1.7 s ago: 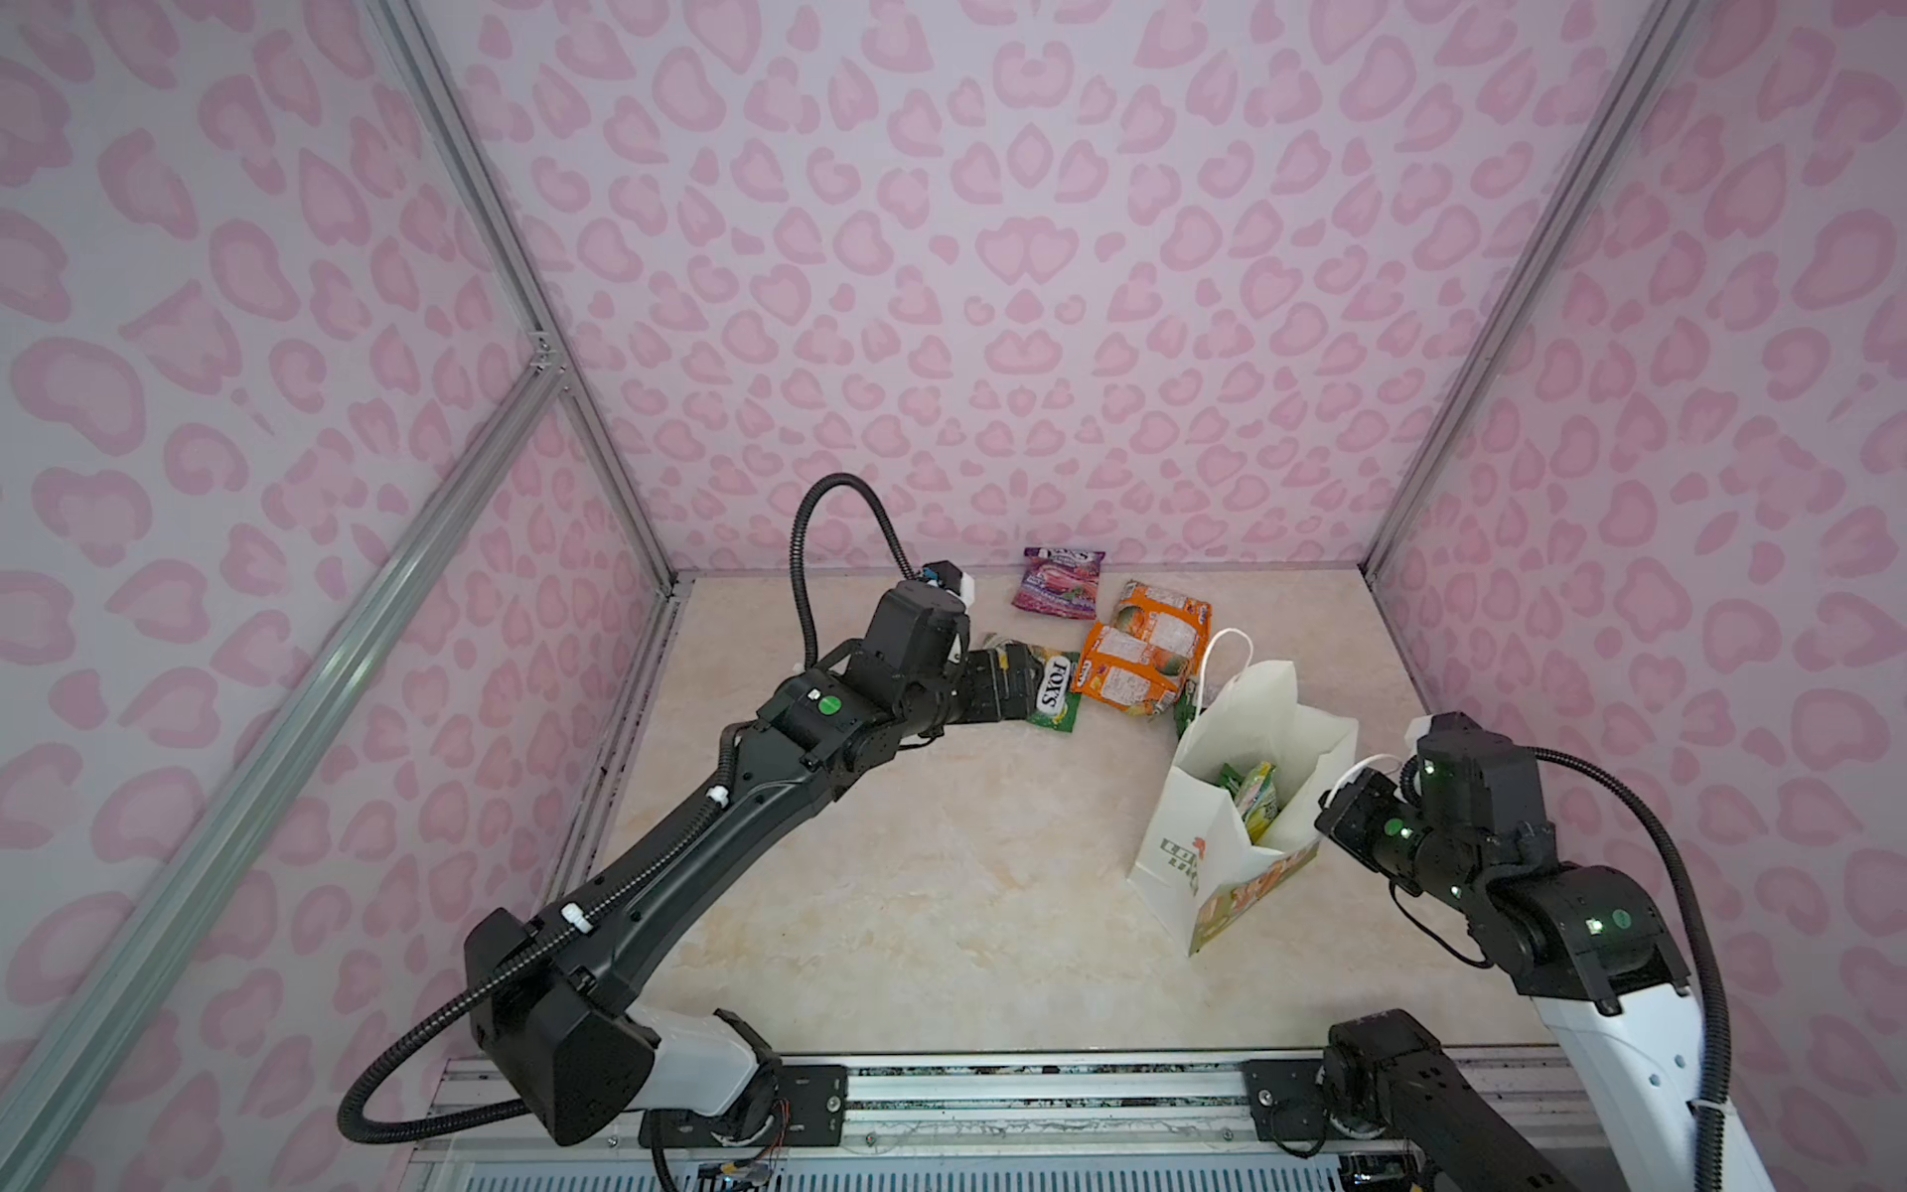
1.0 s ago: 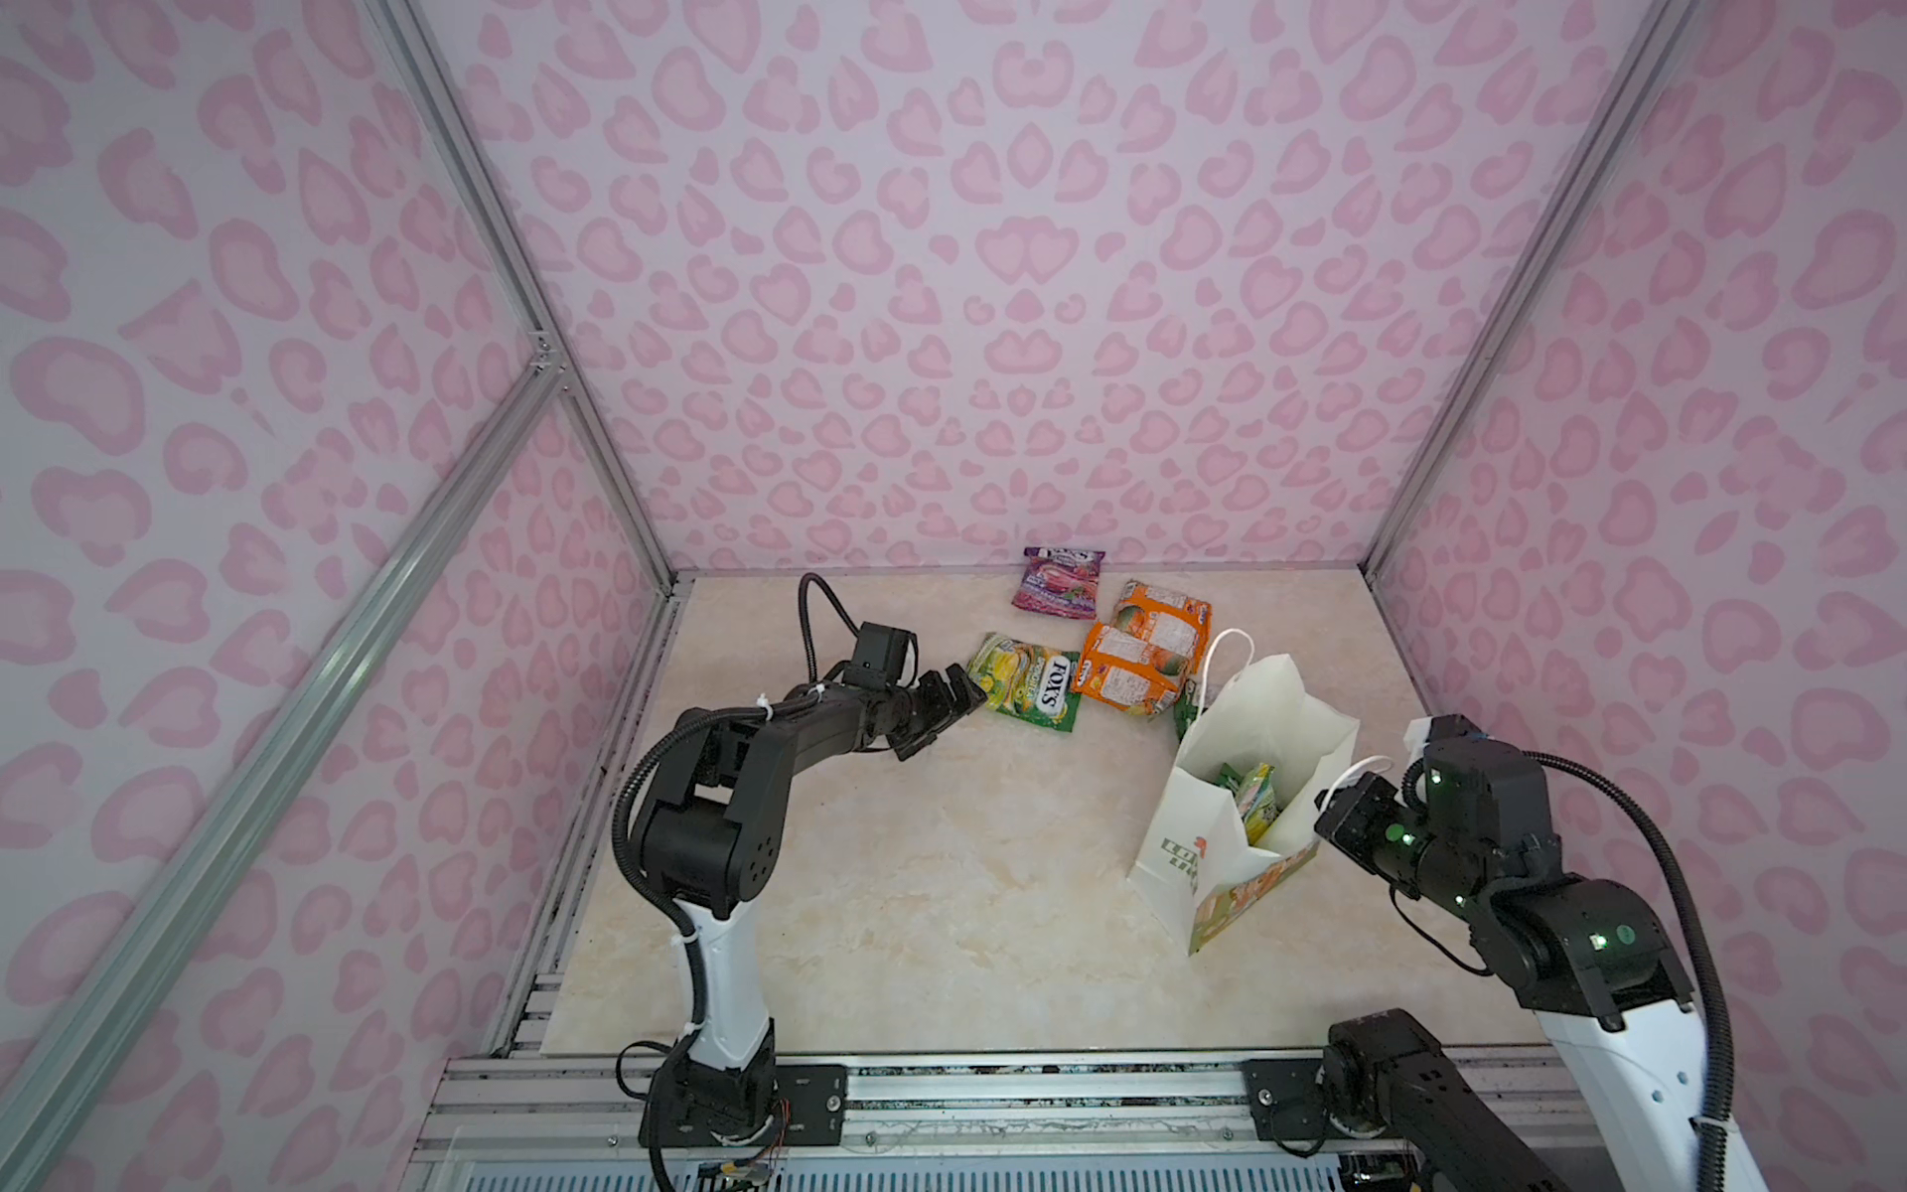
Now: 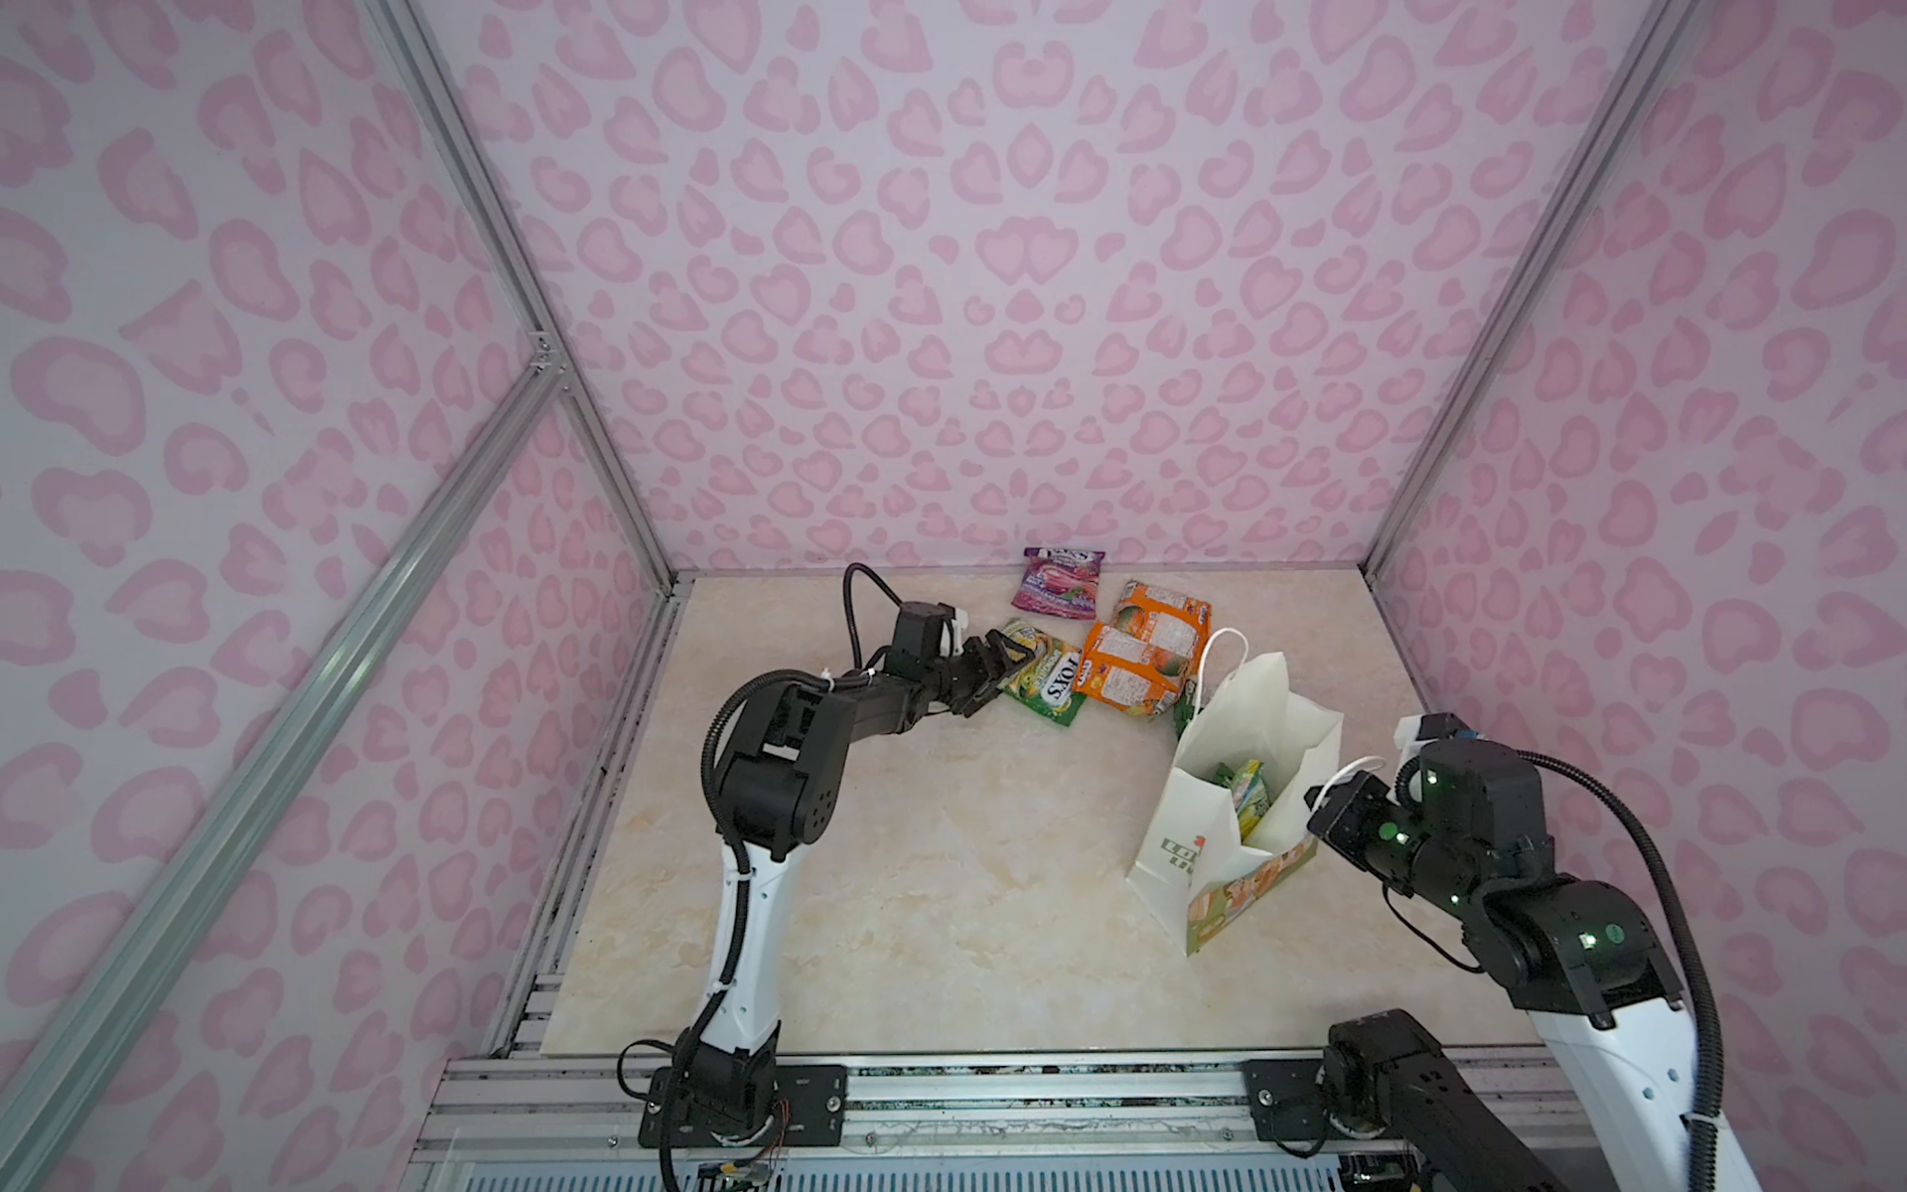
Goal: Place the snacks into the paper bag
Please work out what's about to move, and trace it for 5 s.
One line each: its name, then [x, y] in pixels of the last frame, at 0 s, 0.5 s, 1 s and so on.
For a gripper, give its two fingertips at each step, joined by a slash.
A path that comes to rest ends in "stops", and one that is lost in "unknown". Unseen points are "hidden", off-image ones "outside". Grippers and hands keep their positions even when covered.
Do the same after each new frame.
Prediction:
yellow-green Fox's candy packet: [1040, 670] [1036, 669] [1032, 668] [1017, 666] [1007, 649] [1007, 611] [1157, 606] [1275, 691] [1281, 757] [1281, 799] hidden
robot's left gripper: [1005, 689]/[1035, 658] [1011, 683]/[1022, 668] [1010, 678]/[1013, 673] [995, 668]/[999, 664] [965, 654]/[970, 650] [980, 611]/[987, 609] [1147, 592]/[1156, 594] [1268, 686]/[1277, 692] [1265, 740]/[1273, 746] [1279, 783]/[1287, 790] [1262, 820]/[1279, 836]

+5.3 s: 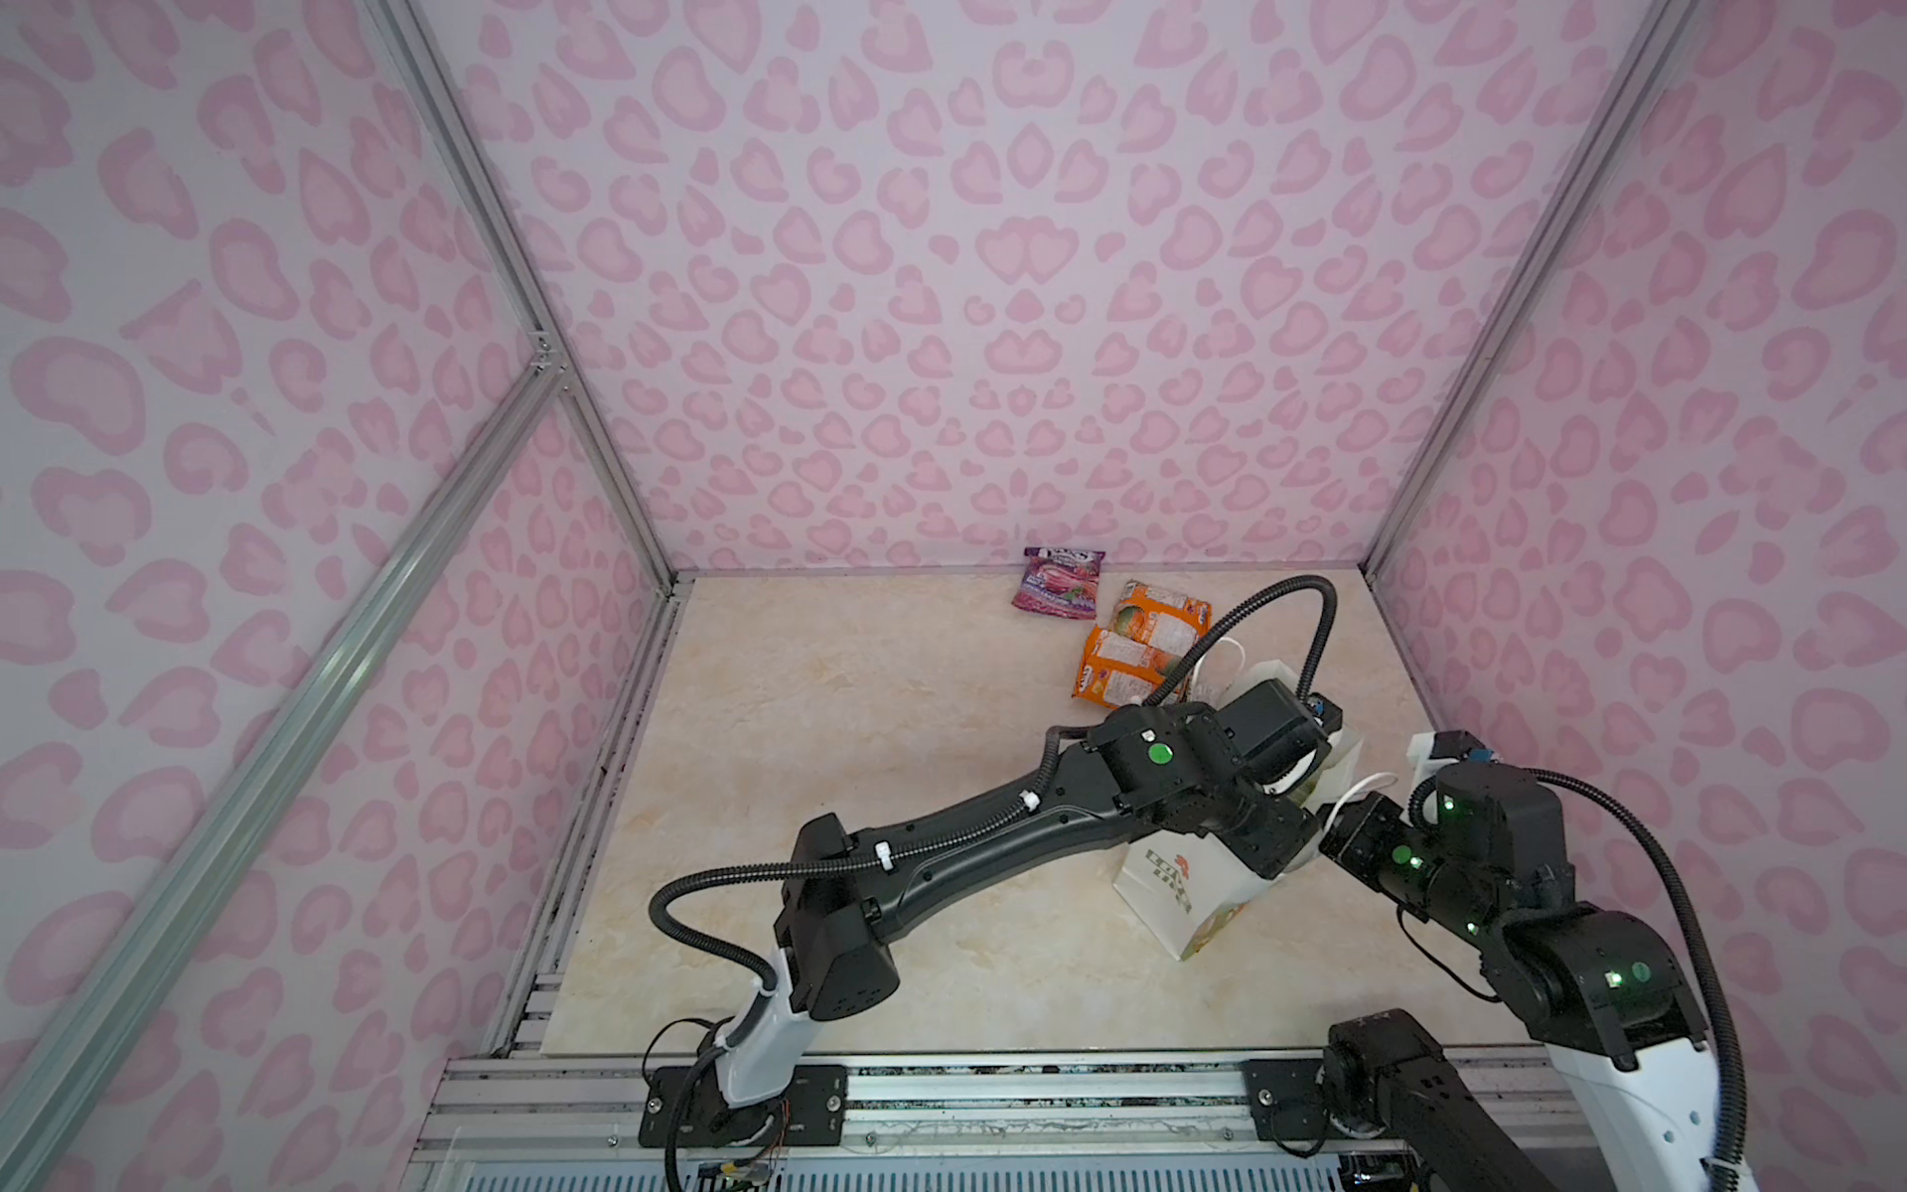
white paper bag: [1234, 817] [1234, 817] [1235, 815] [1236, 814] [1213, 798] [1147, 760] [1047, 728] [983, 729] [968, 742] stops
yellow-green Fox's candy packet: hidden hidden hidden [1260, 814] [1234, 799] [1157, 756] [1051, 720] [986, 722] [971, 736] stops
robot's left gripper: [1253, 799]/[1305, 846] [1264, 751]/[1348, 823] [1152, 688]/[1238, 749] [1183, 714]/[1223, 740] [1180, 717]/[1183, 719] [1117, 704]/[1121, 705] [978, 687]/[981, 687] [924, 701]/[928, 701] [910, 724]/[913, 724] stops
robot's right gripper: [1319, 810]/[1321, 811] [1321, 813]/[1323, 814] [1322, 815]/[1324, 817] [1325, 817]/[1327, 818] [1316, 780]/[1318, 781] [1252, 717]/[1254, 718] [1119, 664]/[1121, 664] [1044, 656]/[1046, 656] [1020, 661]/[1028, 663] [1011, 648]/[1054, 661] [1058, 636]/[1114, 654]

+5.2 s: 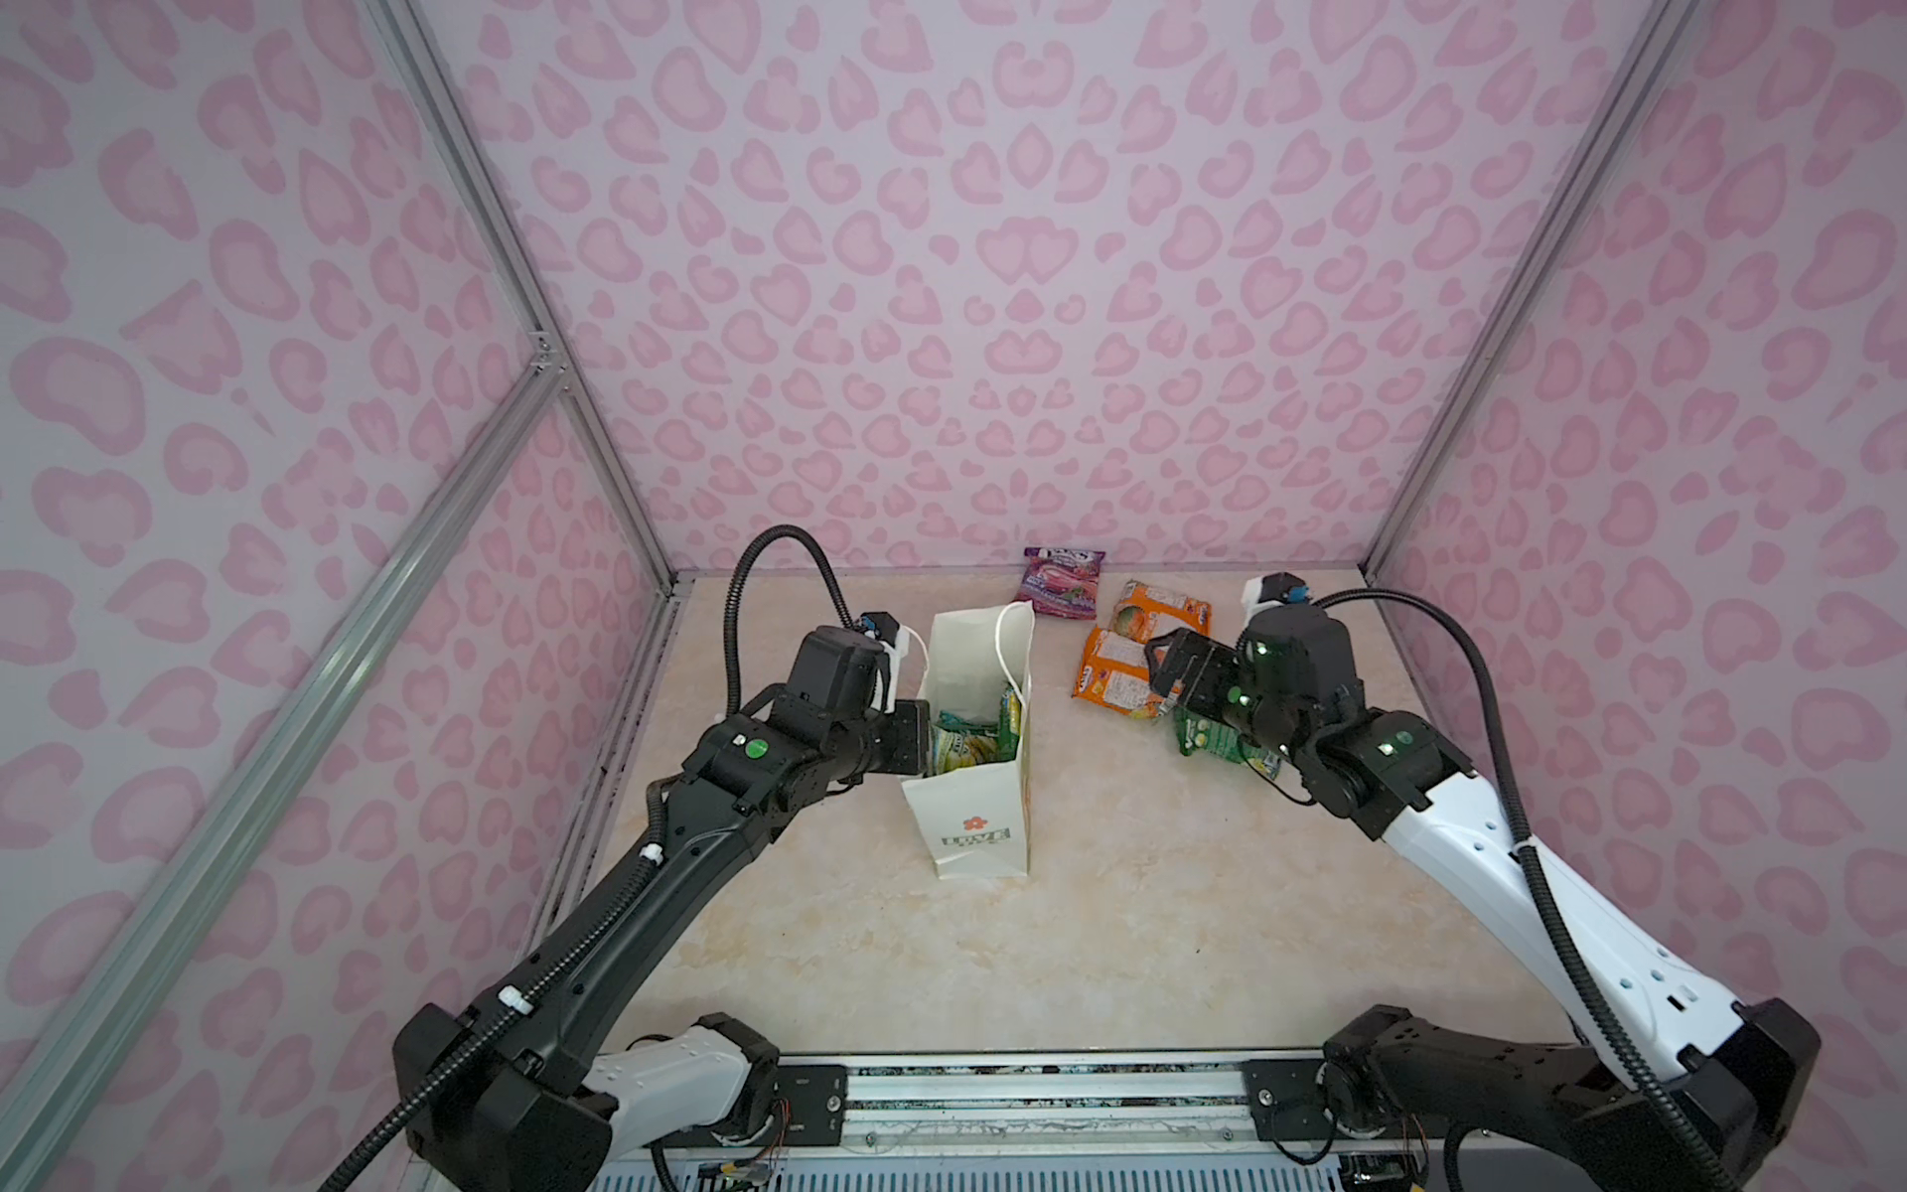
green snack packet: [1231, 724] [1231, 724] [1231, 724] [1230, 724] [1225, 722] [1229, 725] [1243, 730] [1248, 705] [1187, 628] [1048, 550] [987, 574]
robot's right gripper: [1150, 645]/[1217, 674] [1279, 737]/[1330, 788] [1262, 743]/[1296, 794] [1252, 721]/[1276, 763] [1250, 726]/[1263, 750] [1258, 734]/[1262, 741] [1266, 733]/[1268, 736] [1278, 714]/[1281, 717] [1215, 626]/[1219, 627] [1076, 543]/[1081, 543] [1006, 580]/[1011, 579]

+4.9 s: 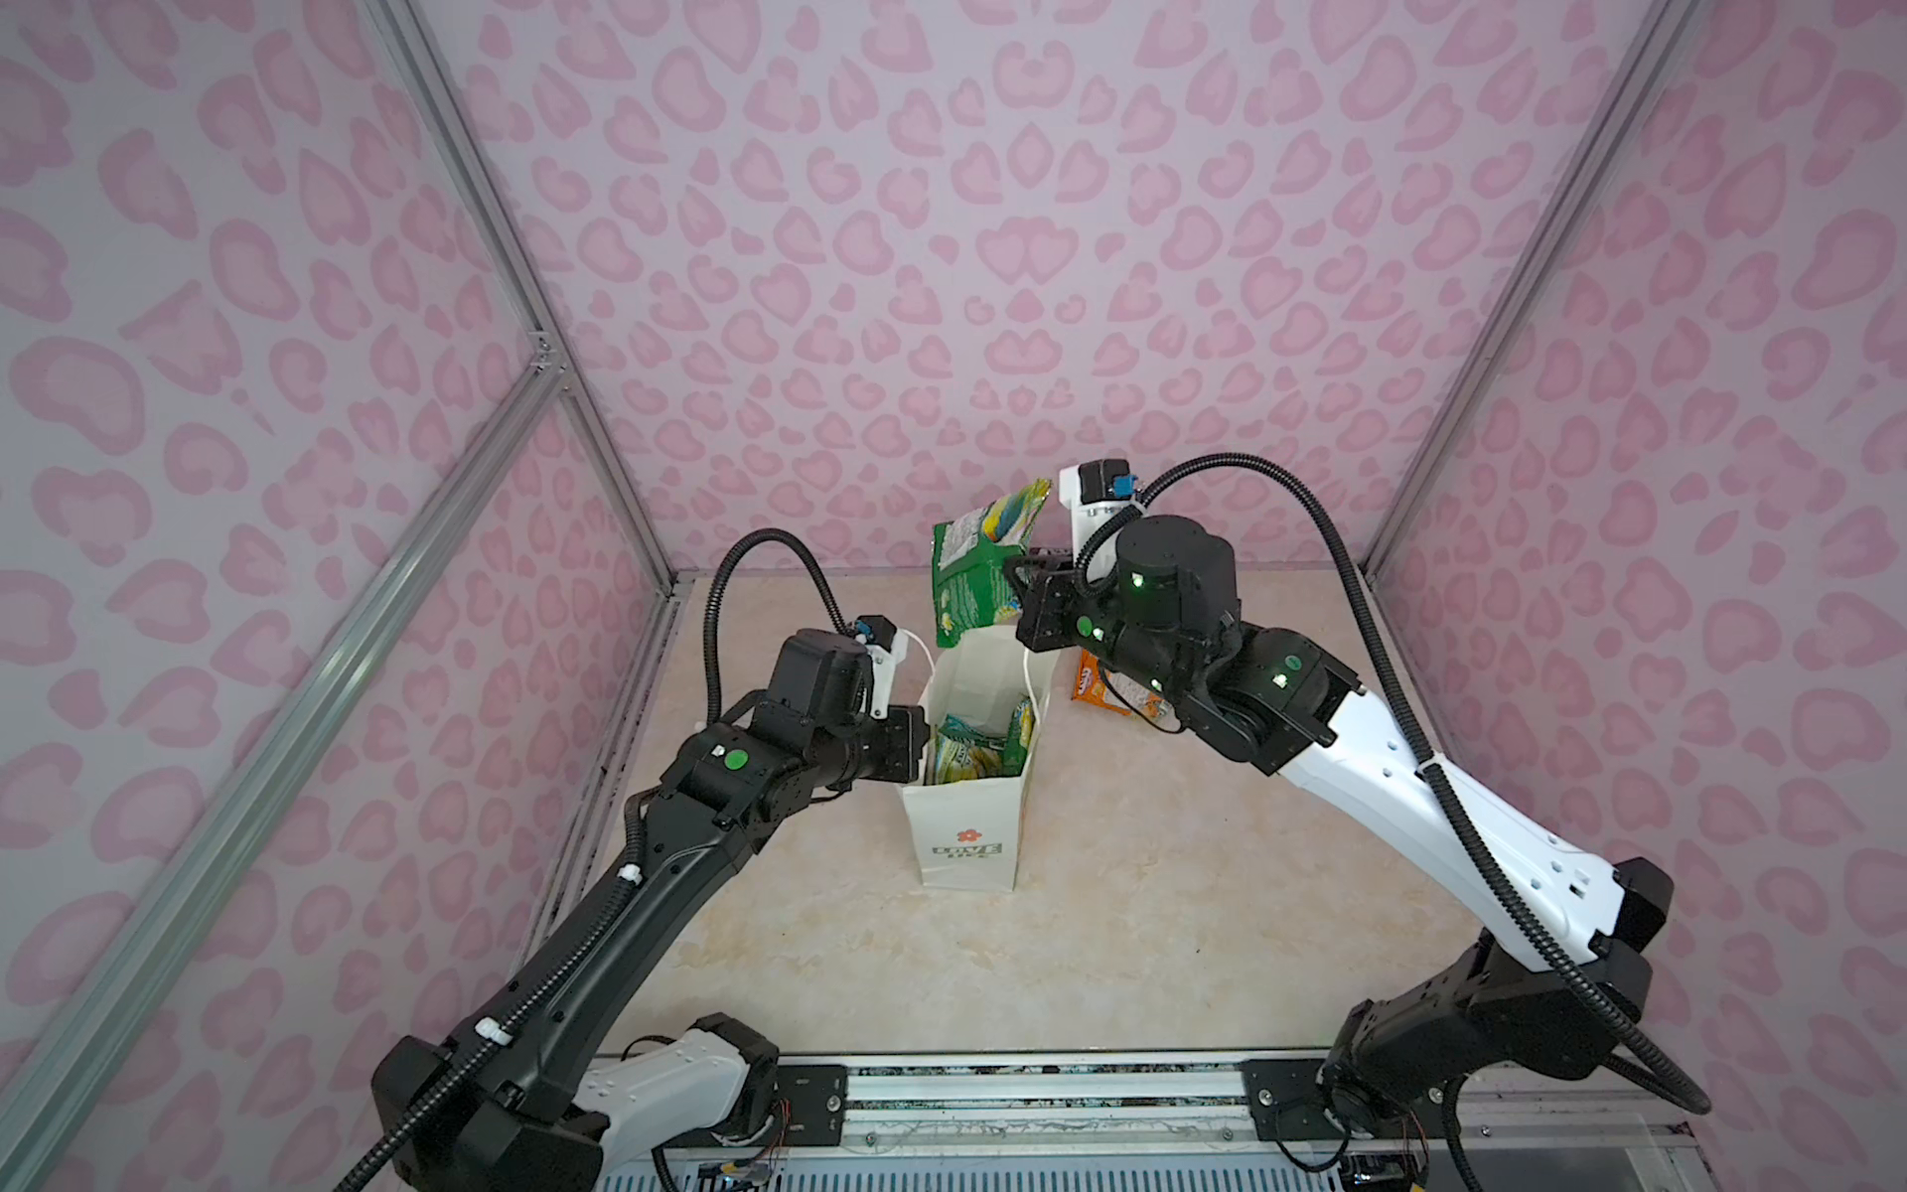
green snack packet: [983, 560] [1010, 662] [1003, 698] [987, 725] stops
robot's right gripper: [1007, 563]/[1012, 563] [1029, 653]/[1034, 652] [1014, 677]/[1019, 676] [971, 710]/[986, 708] [955, 697]/[1005, 691] [1024, 638]/[1105, 622] [1214, 660]/[1289, 683] [1178, 703]/[1236, 731] [1141, 694]/[1189, 722] [1128, 682]/[1163, 706] [1136, 686]/[1151, 697]

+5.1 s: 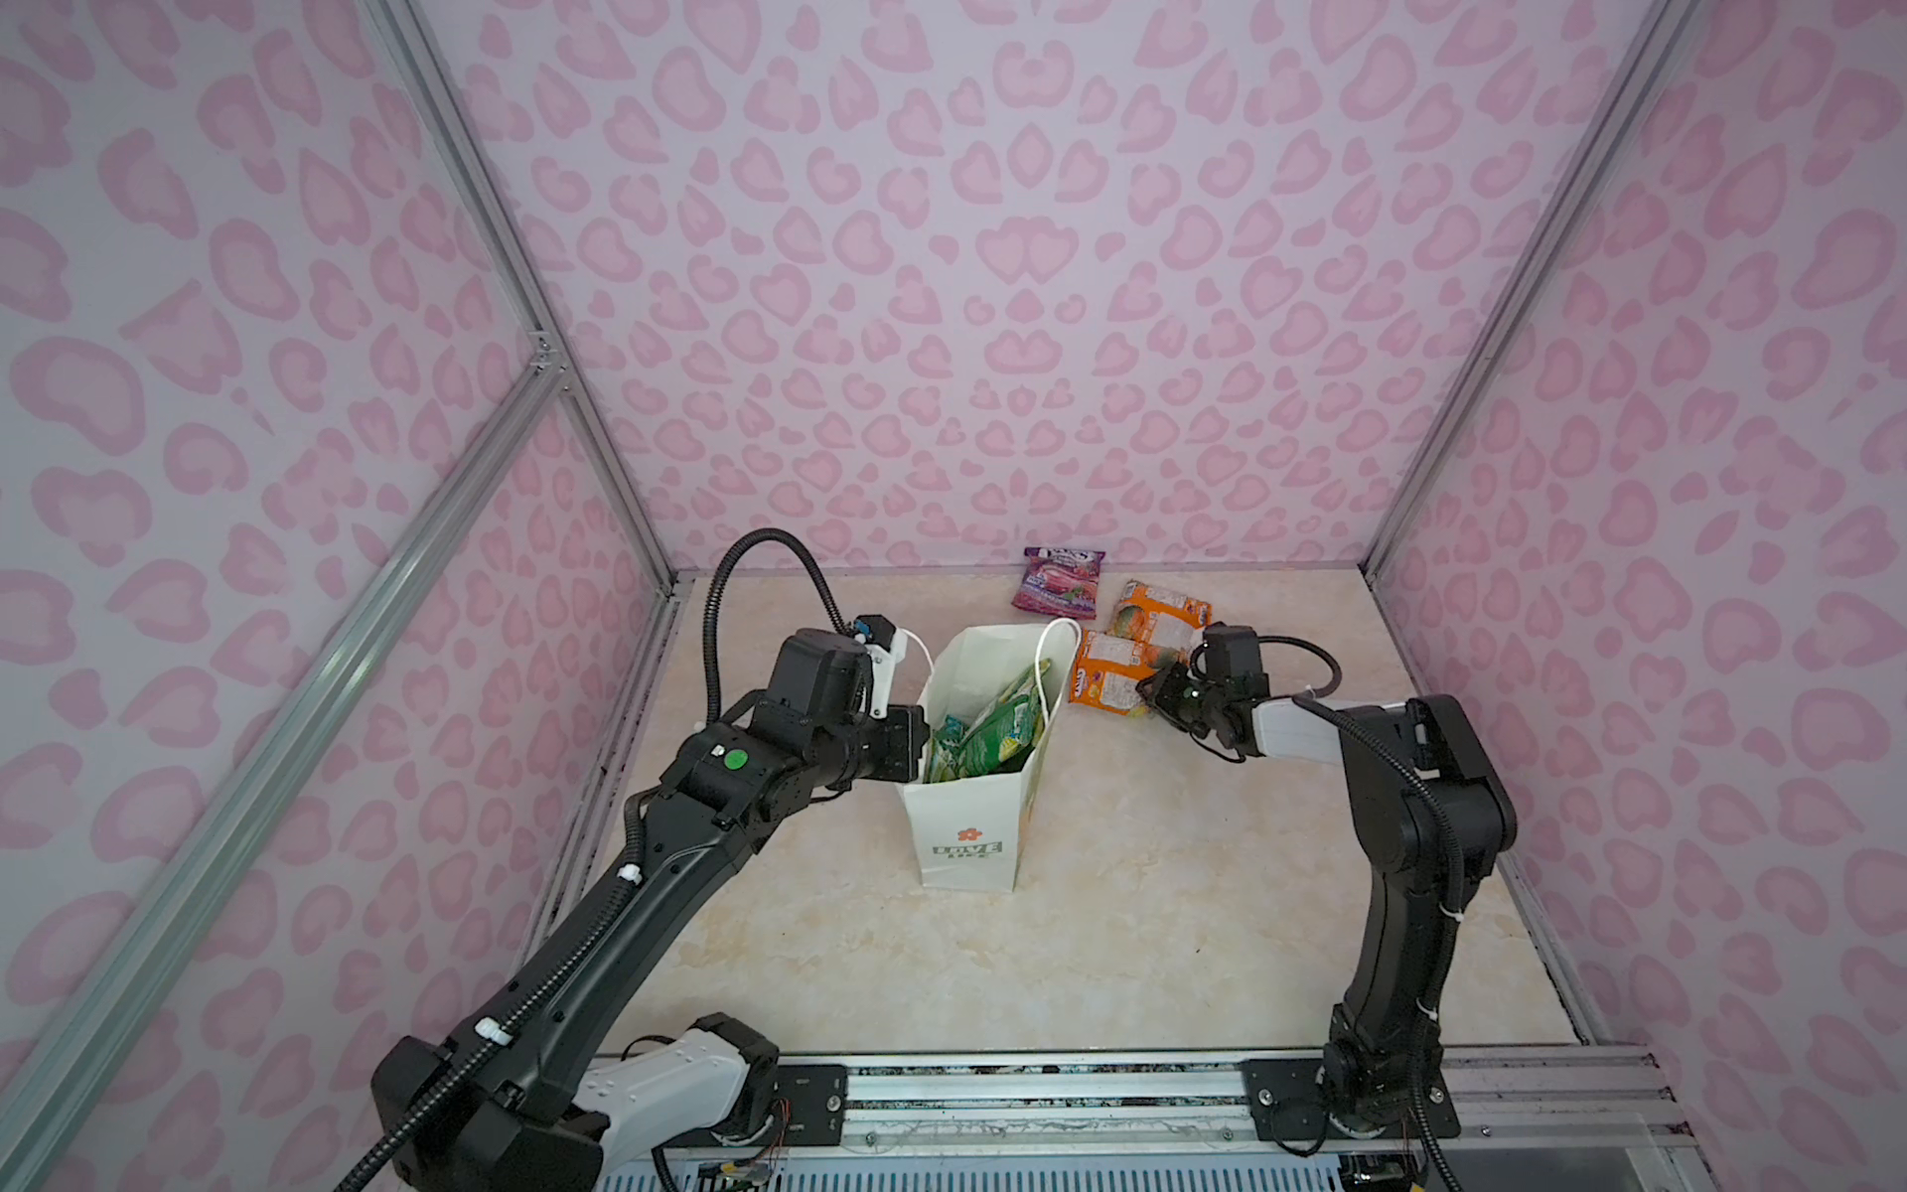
orange snack packet: [1120, 673] [1138, 688] [1183, 686] [1175, 622] [1072, 572] [995, 565] [987, 641] [984, 684] [978, 722] [969, 740] [963, 727]
robot's right gripper: [1137, 687]/[1150, 696] [1155, 685]/[1160, 689] [1199, 682]/[1200, 683] [1196, 632]/[1198, 632] [1094, 549]/[1096, 549] [1000, 567]/[1002, 566] [1007, 647]/[1009, 646] [1012, 683]/[1014, 683] [956, 695]/[987, 688] [956, 666]/[1016, 654] [994, 659]/[1076, 642]

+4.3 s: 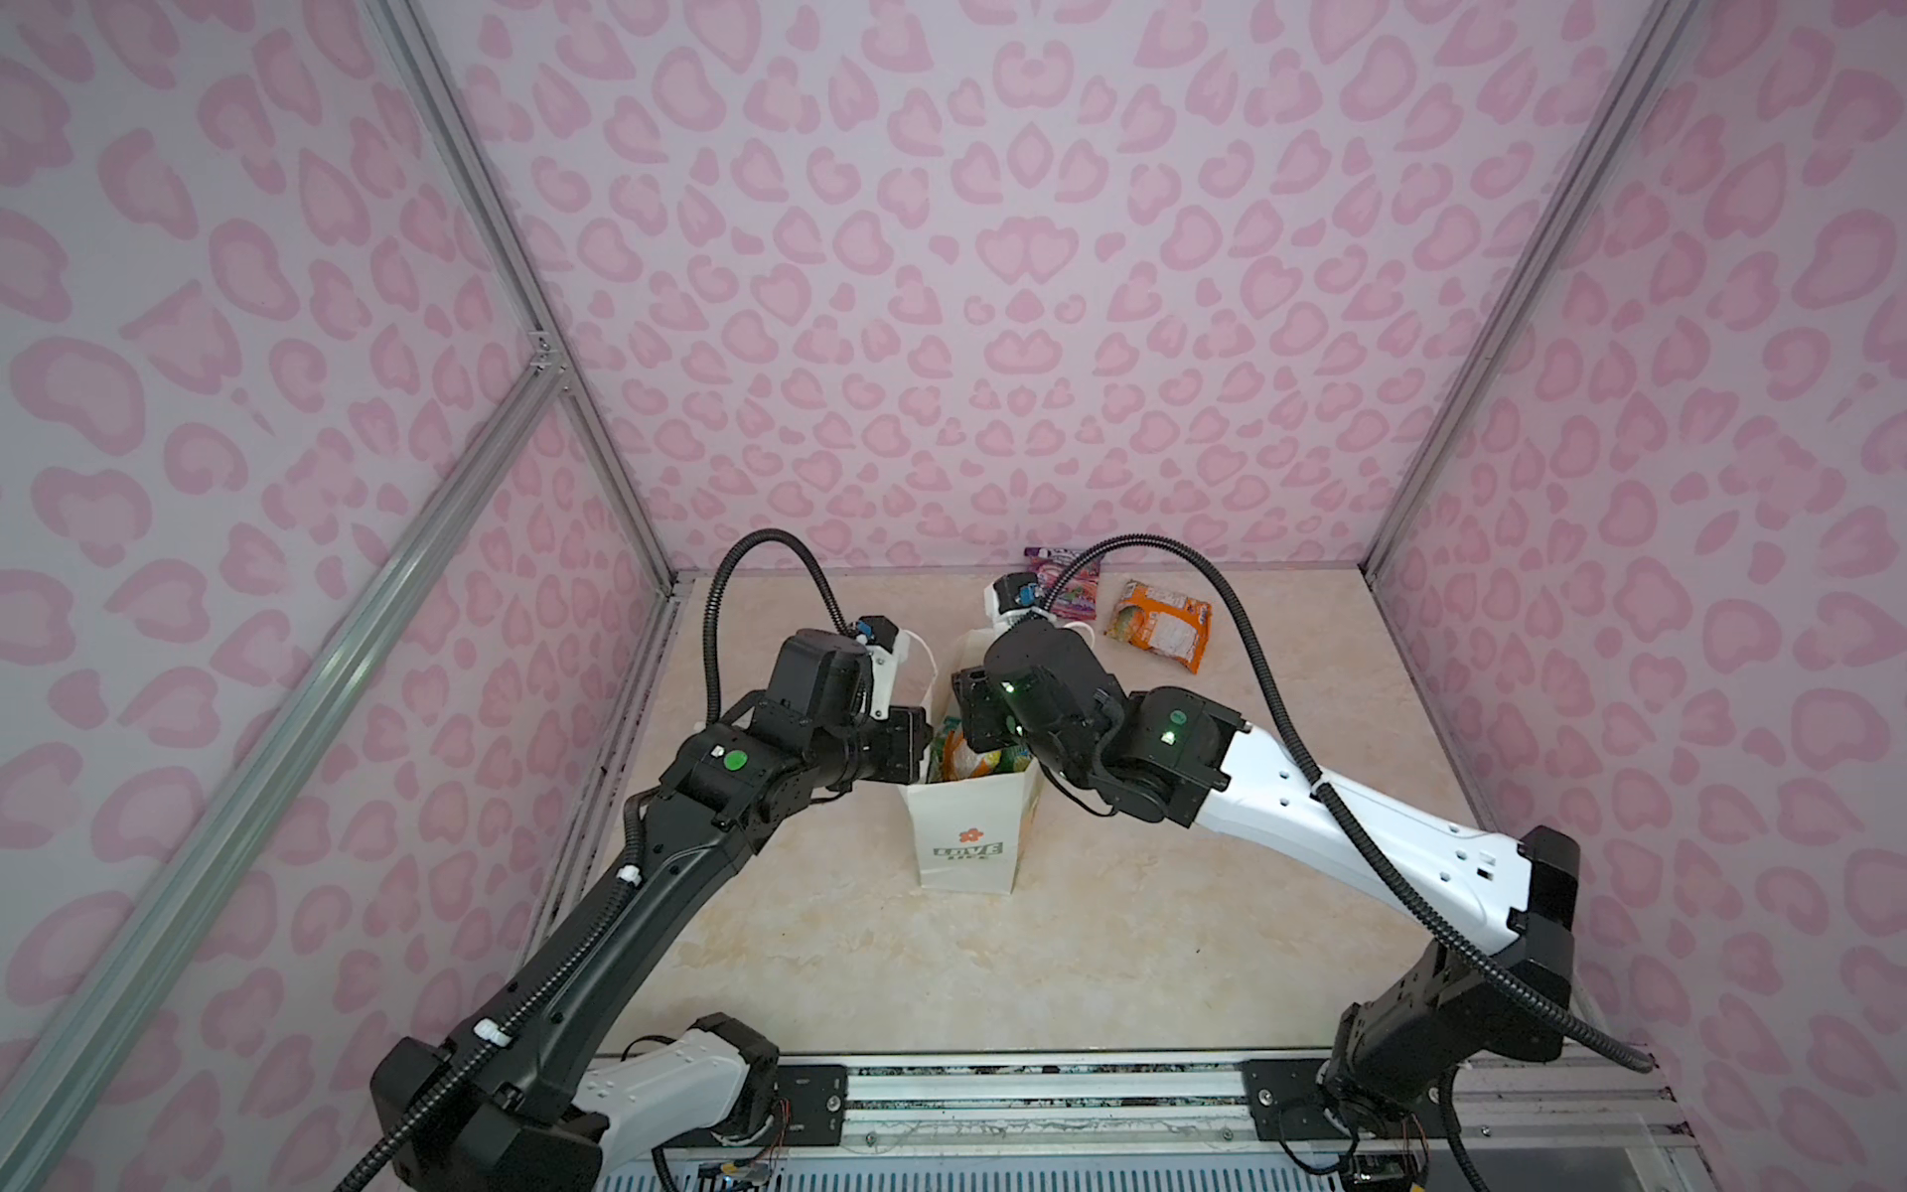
robot's left gripper: [930, 733]/[933, 733] [927, 732]/[934, 733] [884, 714]/[932, 716] [868, 682]/[899, 679] [900, 675]/[903, 675] [909, 695]/[912, 695] stops
robot's right gripper: [954, 679]/[997, 671] [993, 644]/[1075, 628] [996, 667]/[1043, 658] [1031, 675]/[1033, 675] [1051, 686]/[1067, 682] [1104, 636]/[1183, 627] [1217, 645]/[1277, 674] [1206, 614]/[1247, 645] [1200, 607]/[1225, 627] [1201, 614]/[1215, 625] [1205, 623]/[1206, 624]

